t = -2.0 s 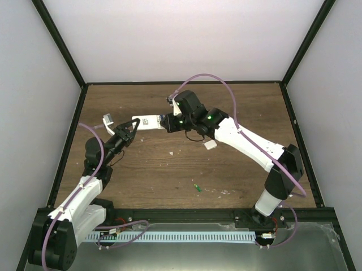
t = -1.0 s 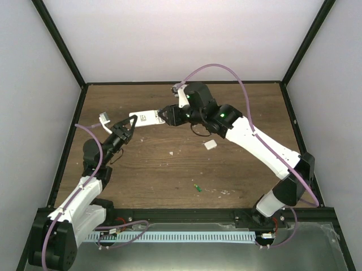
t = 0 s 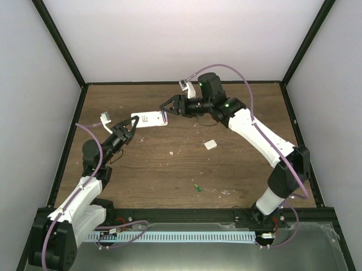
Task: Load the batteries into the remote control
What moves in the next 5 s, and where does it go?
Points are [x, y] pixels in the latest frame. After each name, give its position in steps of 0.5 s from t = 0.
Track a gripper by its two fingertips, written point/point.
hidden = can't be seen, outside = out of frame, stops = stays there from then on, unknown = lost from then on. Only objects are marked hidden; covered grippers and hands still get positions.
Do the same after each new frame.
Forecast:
robot's right gripper: [162, 107]/[170, 110] [160, 110]/[168, 113] [160, 111]/[165, 113] [160, 110]/[165, 113] [161, 109]/[165, 112] [161, 109]/[165, 112] [161, 110]/[165, 113] [162, 110]/[165, 112] [163, 113]/[165, 115] [162, 113]/[165, 115] [161, 108]/[164, 111]

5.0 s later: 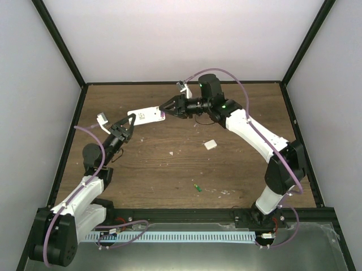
robot's right gripper: [161, 108]/[164, 111] [161, 104]/[165, 107] [160, 105]/[165, 108] [160, 106]/[164, 108] [159, 105]/[163, 107] [160, 103]/[165, 105] [159, 101]/[164, 104] [159, 104]/[165, 108] stops

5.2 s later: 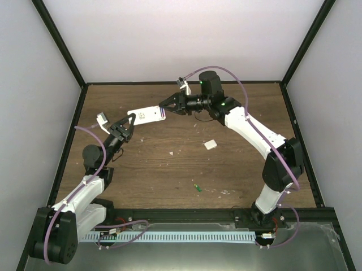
white remote control: [147, 115] [147, 117] [147, 117] [148, 117] [146, 118] [147, 124] [148, 130] [150, 136] stops
purple battery: [162, 112] [163, 114] [163, 115] [163, 116] [162, 116] [161, 123] [162, 129] [163, 135] stops
robot's left gripper: [136, 115]/[135, 114] [136, 116]/[136, 115] [136, 116]/[136, 115] [136, 116]/[136, 115] [135, 116]/[134, 115] [136, 123]/[136, 122] [139, 131]/[139, 130] [140, 135]/[141, 133] stops
robot's right gripper: [160, 106]/[162, 107] [161, 108]/[163, 109] [162, 110]/[163, 111] [162, 112]/[163, 113] [164, 114]/[169, 115] [191, 148]/[198, 148] [197, 180]/[204, 178] [197, 188]/[202, 186] [200, 192]/[204, 191] [199, 191]/[203, 190] [193, 182]/[194, 181]

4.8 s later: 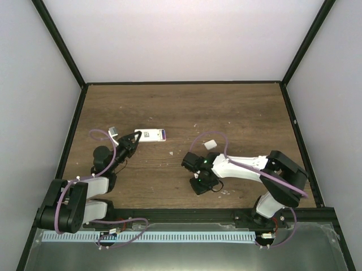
white remote control: [150, 135] [152, 137] [153, 138] [155, 140] [156, 140] [156, 140] [155, 139] [155, 139] [154, 135] stops
purple battery: [163, 134] [165, 136] [167, 138] [169, 139] [169, 139] [169, 139] [169, 139] [170, 138] [169, 134] stops
robot's right gripper: [199, 190]/[201, 190] [176, 160]/[177, 160] [172, 154]/[173, 153] [169, 146]/[170, 146] [170, 146]/[171, 146] [169, 145]/[170, 145] [167, 141]/[171, 141] [163, 134]/[172, 133] [179, 129]/[193, 129] [171, 132]/[181, 133] [170, 138]/[178, 139]

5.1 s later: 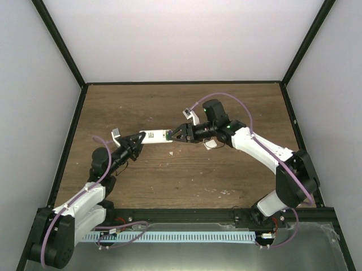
white remote control: [156, 137] [156, 137] [156, 137] [156, 136] [156, 136] [155, 135] [154, 133] stops
purple battery: [170, 135] [171, 135] [171, 135] [171, 135] [170, 135] [169, 134] [168, 131] [166, 129] [165, 127] [165, 126] [167, 128]
green battery: [167, 135] [168, 135] [168, 135] [168, 135] [167, 135] [166, 134] [165, 132] [164, 129] stops
robot's left gripper: [146, 135]/[145, 133] [147, 135]/[146, 133] [147, 135]/[146, 133] [147, 135]/[146, 133] [146, 134]/[146, 133] [146, 134]/[145, 132] [145, 133]/[144, 131] [144, 131]/[143, 129] [142, 129]/[141, 128] [141, 128]/[141, 127] [145, 131]/[144, 129]
robot's right gripper: [170, 137]/[177, 138] [168, 139]/[173, 140] [168, 137]/[172, 138] [167, 137]/[171, 138] [167, 137]/[170, 138] [166, 137]/[169, 138] [165, 135]/[168, 136] [163, 133]/[166, 134] [161, 131]/[163, 132] [156, 134]/[159, 135] [154, 138]/[158, 139]

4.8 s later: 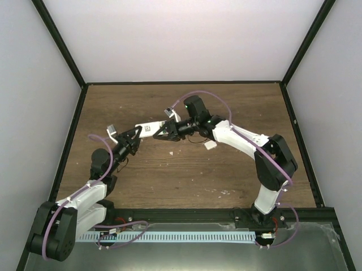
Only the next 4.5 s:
white remote control: [152, 129] [155, 133] [155, 134] [156, 135] stops
purple battery: [166, 126] [169, 132] [170, 132] [170, 133] stops
green battery: [163, 127] [166, 132] [167, 132] [167, 134] stops
robot's left gripper: [143, 129]/[142, 127] [145, 132]/[144, 131] [145, 132]/[144, 131] [146, 134]/[145, 132] [146, 134]/[146, 133] [147, 134]/[146, 133] stops
robot's right gripper: [154, 137]/[157, 138] [156, 135]/[161, 137] [160, 132]/[165, 134] [164, 136]/[169, 137] [166, 138]/[170, 138] [166, 138]/[170, 138] [167, 137]/[171, 138] [168, 136]/[171, 137] stops

